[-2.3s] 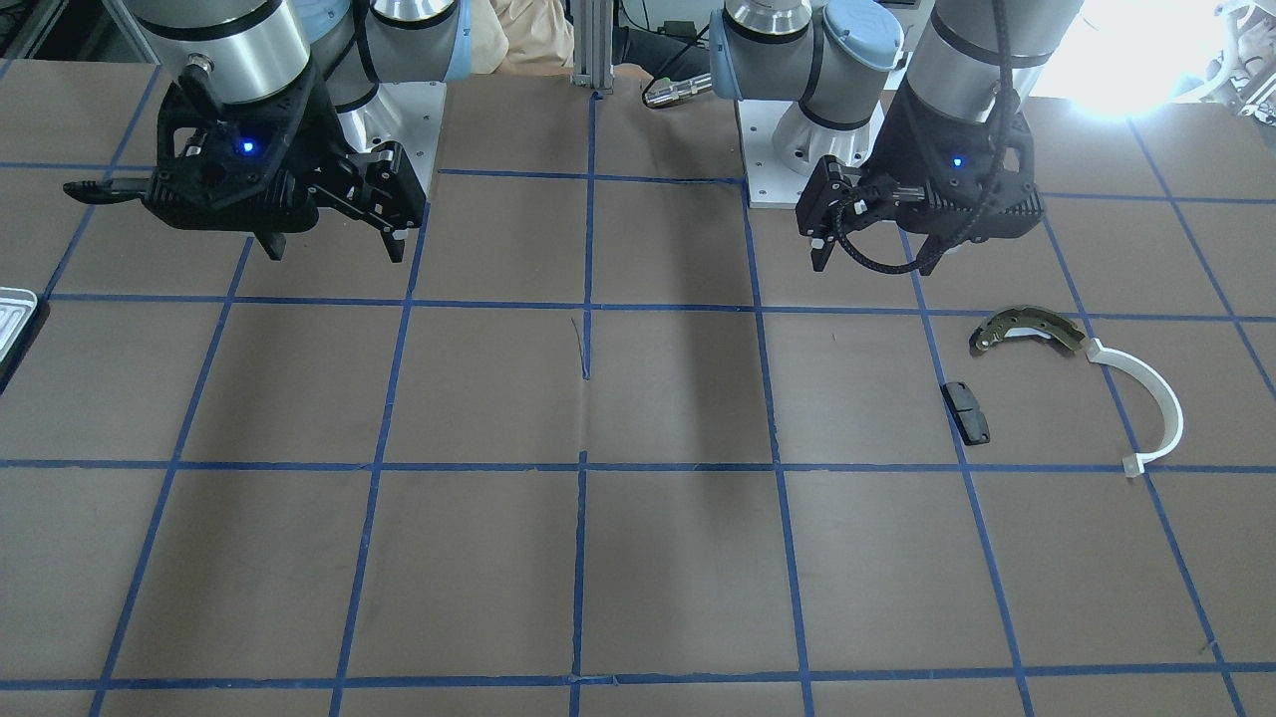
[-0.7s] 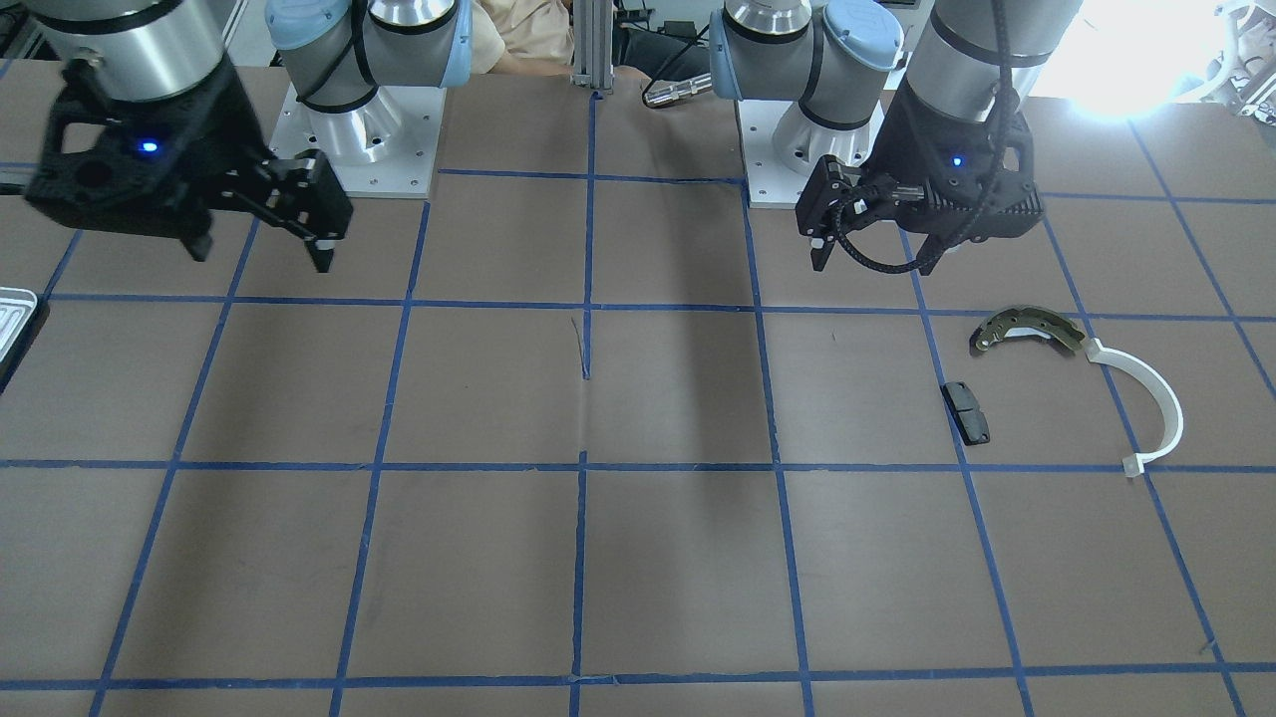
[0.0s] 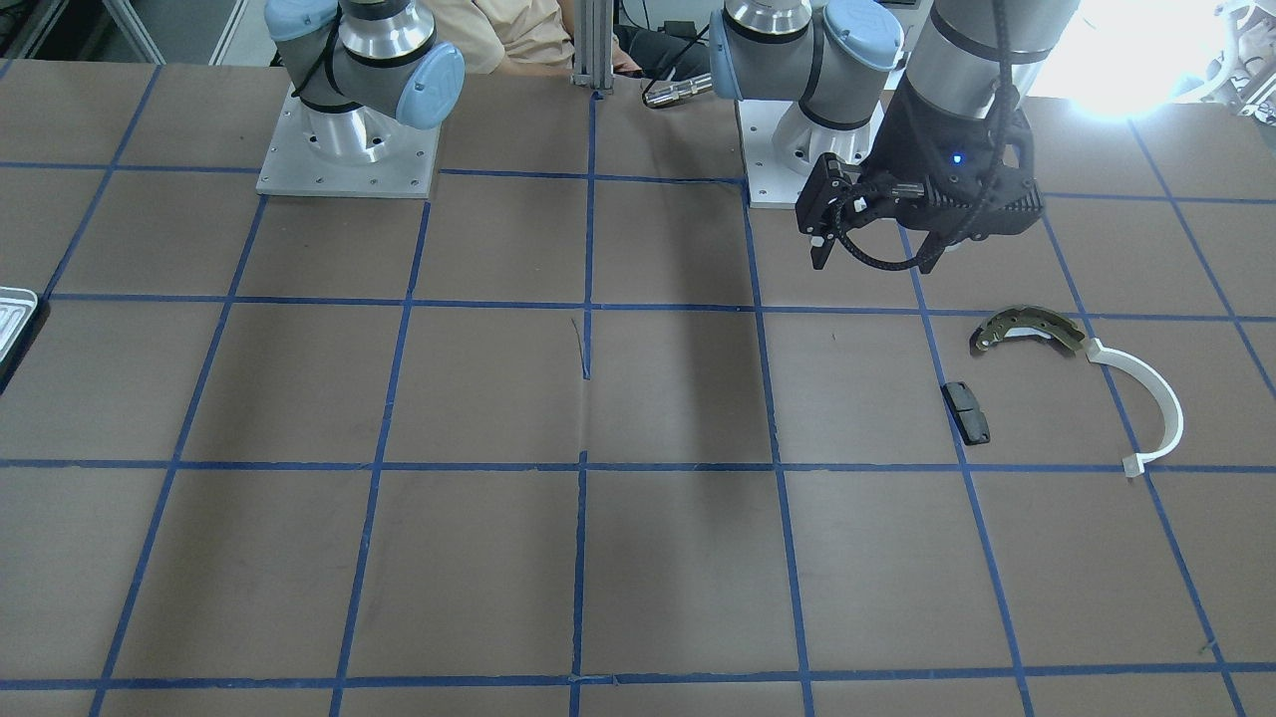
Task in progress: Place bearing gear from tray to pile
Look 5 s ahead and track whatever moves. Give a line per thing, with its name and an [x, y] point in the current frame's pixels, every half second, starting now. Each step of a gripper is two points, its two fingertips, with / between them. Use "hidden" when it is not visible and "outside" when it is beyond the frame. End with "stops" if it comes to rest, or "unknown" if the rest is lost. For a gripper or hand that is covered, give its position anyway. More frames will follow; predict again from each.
small black bearing gear: hidden hidden hidden hidden hidden hidden hidden hidden hidden [287, 368] [363, 386]
robot's right gripper: outside outside outside outside outside outside outside outside outside [213, 348]/[203, 343] [428, 393]/[420, 386]

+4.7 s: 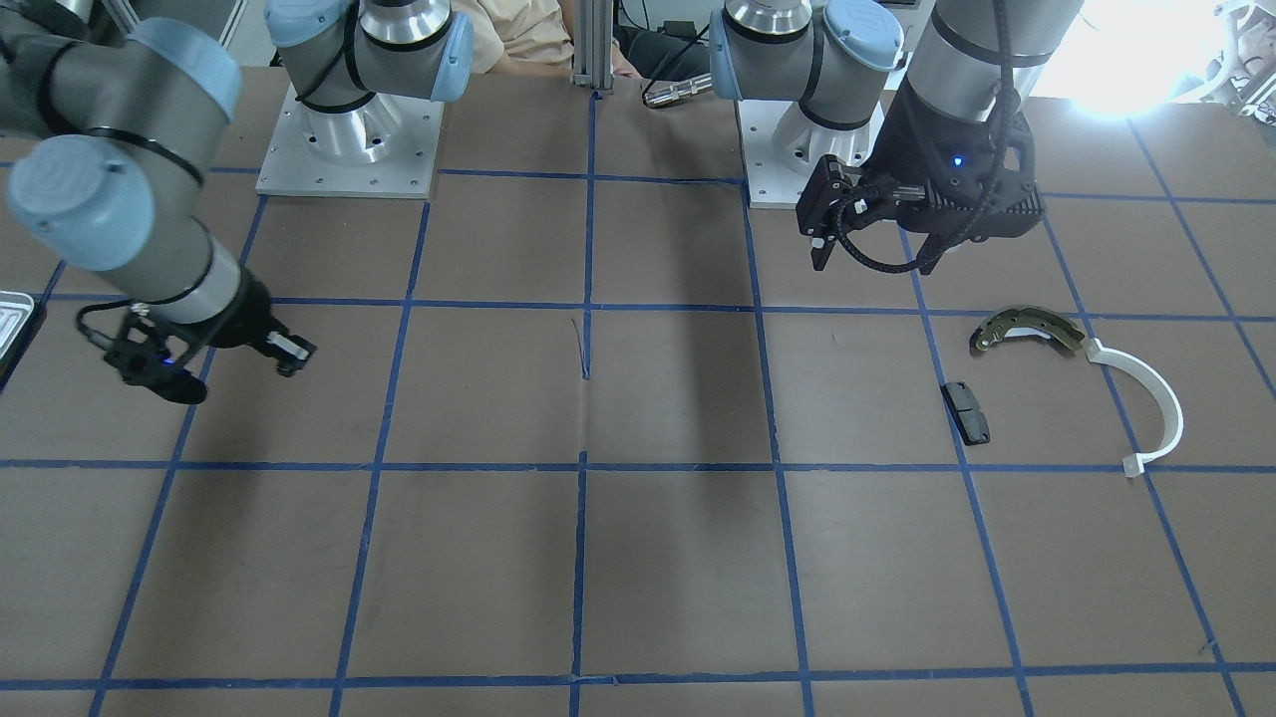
small black bearing gear: [287, 368] [406, 397] [525, 425] [582, 438] [582, 438] [582, 438] [582, 438] hidden hidden hidden hidden
robot's left gripper: [916, 269]/[819, 265] [915, 269]/[819, 265] [910, 275]/[816, 271] [913, 282]/[818, 278] [863, 321]/[773, 322] [727, 366]/[642, 362] [647, 394]/[572, 389] [626, 420]/[556, 419] [600, 419]/[536, 418] [603, 432]/[547, 432] [614, 442]/[559, 443]
robot's right gripper: [296, 359]/[287, 353] [492, 413]/[485, 405] [597, 436]/[590, 427] [591, 458]/[554, 414] [437, 434]/[373, 406] [208, 394]/[123, 380] [26, 349]/outside outside outside outside outside

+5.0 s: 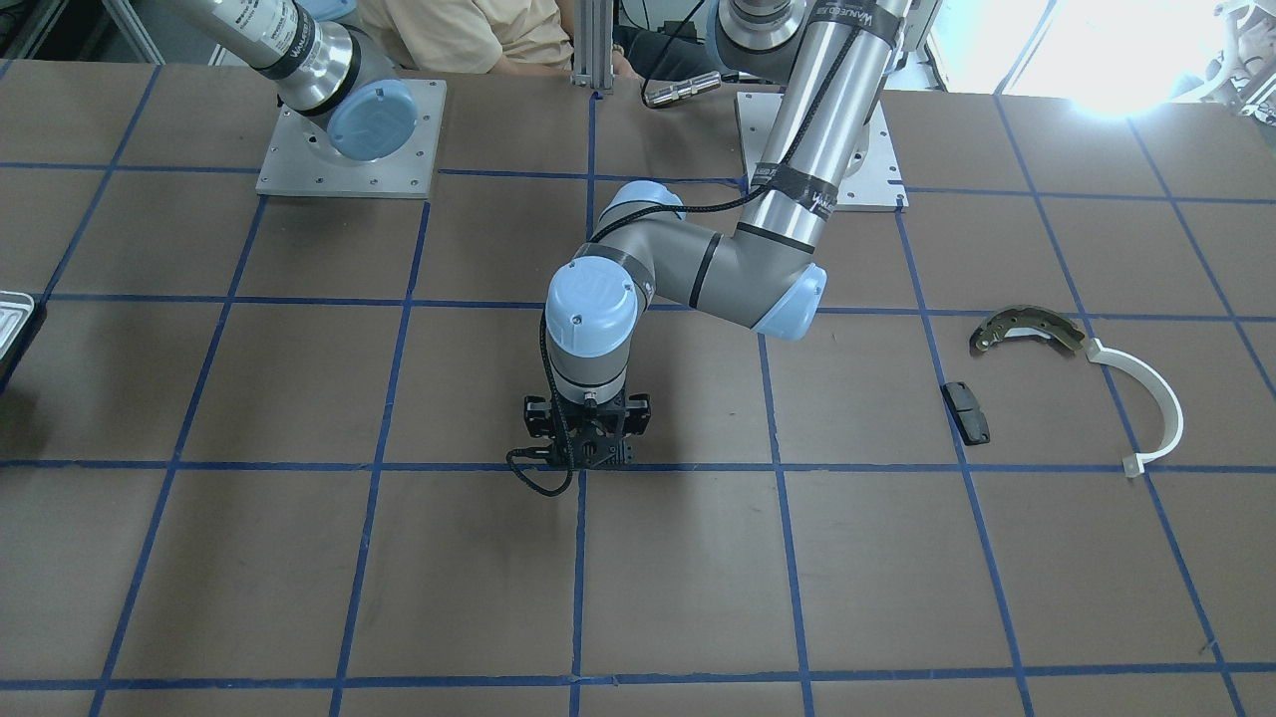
robot's left gripper: [614, 442]/[560, 443] [607, 435]/[567, 436] [599, 436]/[581, 437] [658, 437]/[640, 438] [831, 439]/[811, 438] [969, 424]/[949, 423] [1043, 422]/[1025, 420] [1050, 429]/[1033, 426] [1069, 444]/[1008, 435] [937, 470]/[863, 465] [749, 455]/[674, 455]
robot's right gripper: outside outside [17, 343]/outside [186, 345]/[170, 339] [399, 388]/[387, 378] [571, 439]/[562, 427] [603, 440]/[590, 425] [581, 463]/[532, 421] [415, 389]/[331, 358] [332, 314]/[226, 299] [334, 290]/[227, 280]

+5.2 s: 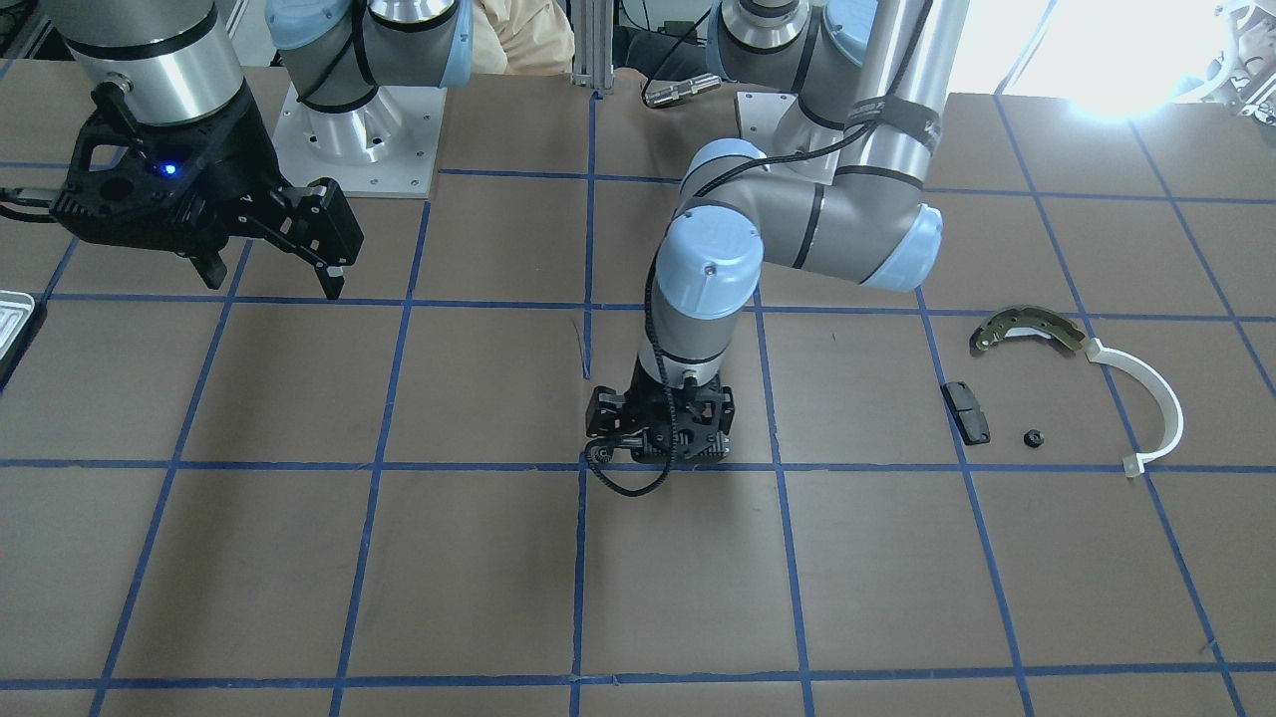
small black bearing gear: [602, 454] hidden hidden hidden hidden hidden hidden hidden [1057, 416] stops
robot's left gripper: [687, 449]/[612, 450] [642, 443]/[572, 447] [635, 449]/[571, 454] [615, 458]/[588, 459] [637, 469]/[618, 470] [832, 464]/[811, 465] [1008, 419]/[987, 419] [1082, 399]/[1064, 396] [1071, 413]/[1054, 409] [1093, 423]/[1053, 415] [1104, 443]/[1051, 429]

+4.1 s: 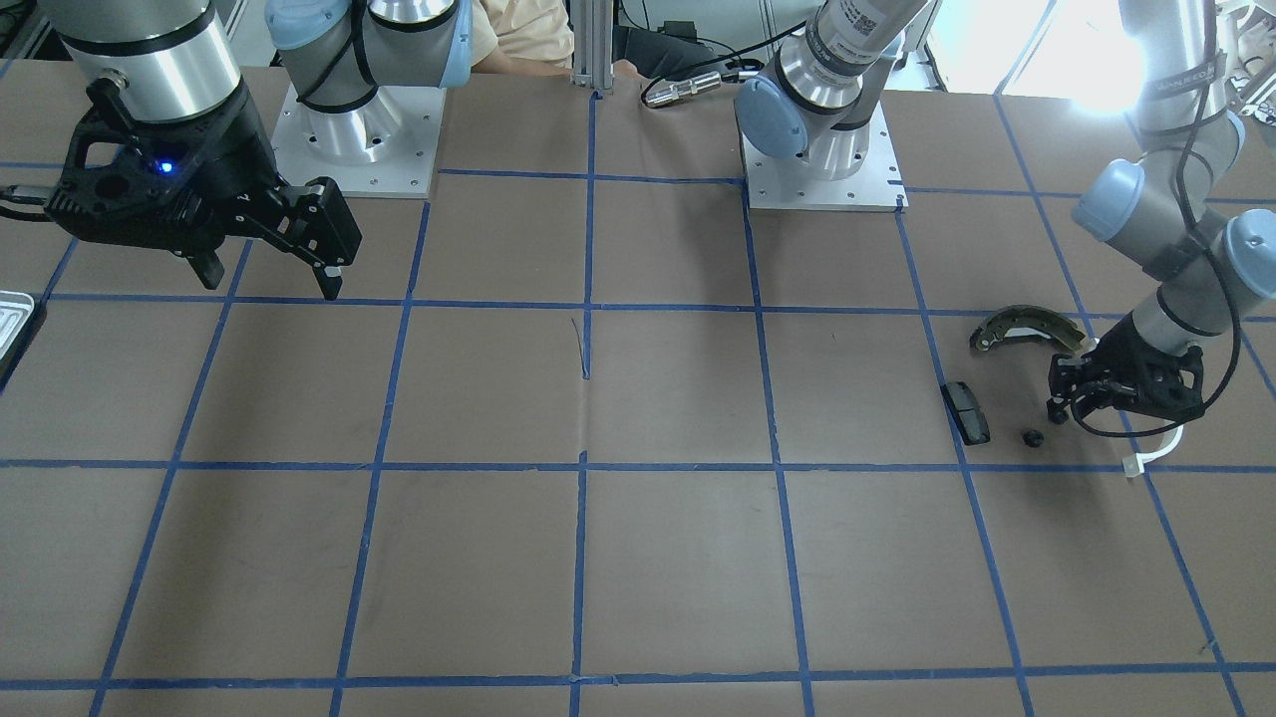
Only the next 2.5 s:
robot's left gripper: [1071, 415]/[1053, 412] [1101, 428]/[1058, 419] [1097, 446]/[1040, 431] [986, 372]/[920, 361] [897, 263]/[827, 256] [885, 238]/[816, 234]

